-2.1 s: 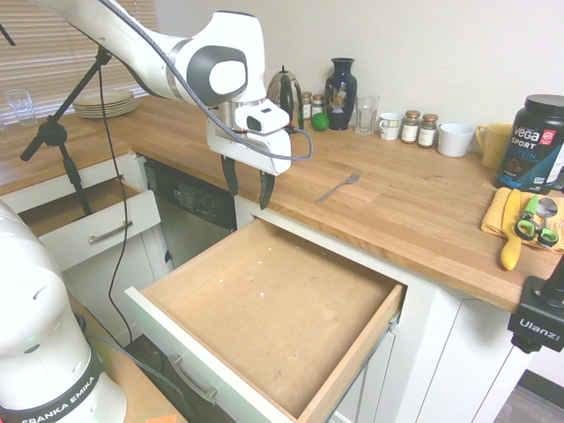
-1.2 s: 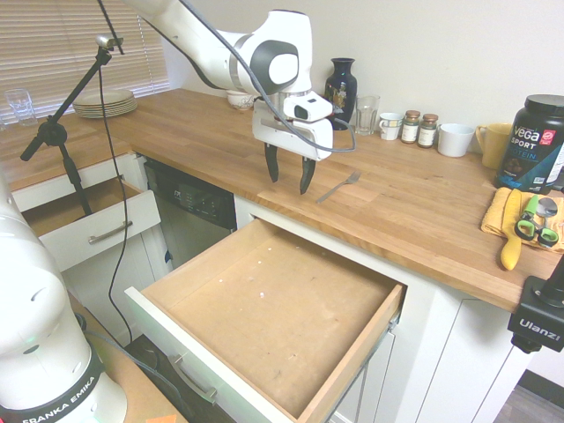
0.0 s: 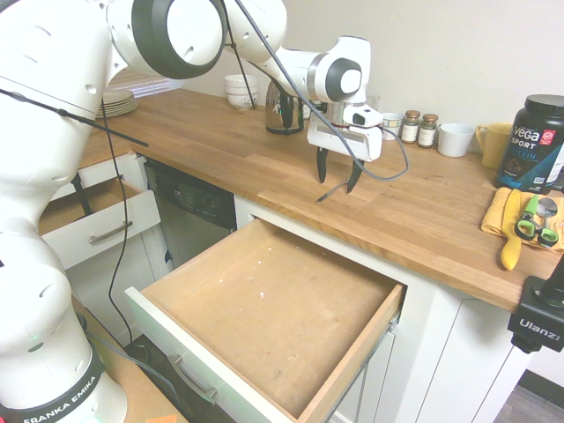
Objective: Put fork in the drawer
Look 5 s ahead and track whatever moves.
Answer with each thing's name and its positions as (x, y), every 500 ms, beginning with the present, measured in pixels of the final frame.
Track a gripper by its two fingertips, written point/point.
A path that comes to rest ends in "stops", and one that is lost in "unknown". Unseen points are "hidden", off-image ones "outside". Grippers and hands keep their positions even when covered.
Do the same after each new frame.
gripper: (350, 189)/(326, 180) (350, 188)/(330, 180) (349, 187)/(337, 183) (347, 179)/(346, 178) (351, 164)/(351, 164) (353, 150)/(353, 150) (351, 150)/(351, 150) (348, 167)/(344, 165) (350, 179)/(336, 173) (353, 185)/(330, 176) (352, 189)/(328, 179)

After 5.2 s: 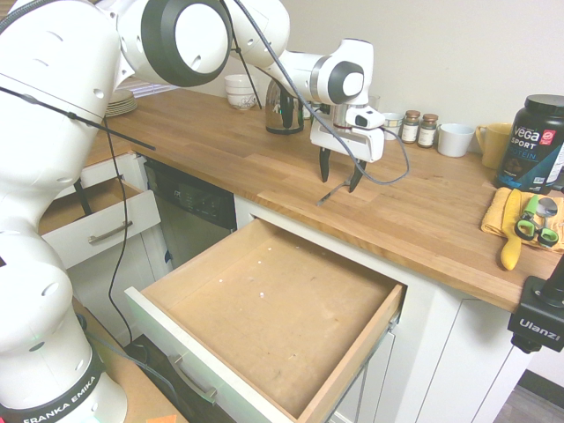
silver fork: (337, 189) (336, 188) (334, 187) (330, 187) (320, 188) (309, 188) (291, 205) (259, 245) (251, 271) (257, 287) (262, 300)
gripper: (352, 189)/(328, 179) (349, 187)/(330, 180) (343, 185)/(335, 182) (338, 183)/(338, 183) (340, 171)/(340, 171) (328, 165)/(328, 165) (298, 198)/(298, 198) (252, 253)/(252, 253) (263, 272)/(263, 272) (272, 292)/(272, 292) (270, 295)/(269, 294)

